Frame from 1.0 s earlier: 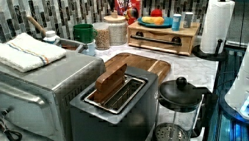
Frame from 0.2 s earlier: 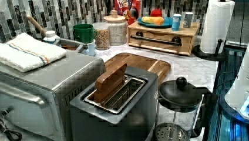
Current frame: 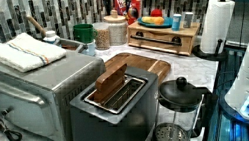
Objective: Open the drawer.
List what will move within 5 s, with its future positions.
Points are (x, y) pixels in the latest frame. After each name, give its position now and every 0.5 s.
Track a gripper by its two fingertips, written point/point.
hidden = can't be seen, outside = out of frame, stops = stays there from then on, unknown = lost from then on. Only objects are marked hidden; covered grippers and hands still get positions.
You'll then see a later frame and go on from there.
black robot gripper: (109, 15)/(127, 11) (126, 29)/(137, 21) (136, 31)/(145, 24) (145, 31)/(153, 25) (150, 29)/(157, 23) (145, 32)/(153, 26) (147, 40)/(154, 34) (149, 46)/(156, 39) (150, 48)/(157, 41) (146, 48)/(156, 40) (141, 50)/(152, 42)

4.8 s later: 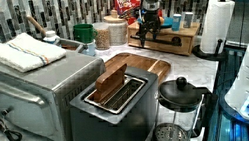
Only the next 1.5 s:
wooden drawer with black handle: (159, 41) (157, 44) (155, 47) (152, 50)
black robot gripper: (143, 48)/(154, 40) (137, 53)/(149, 45) (132, 58)/(144, 51) (126, 62)/(138, 57)

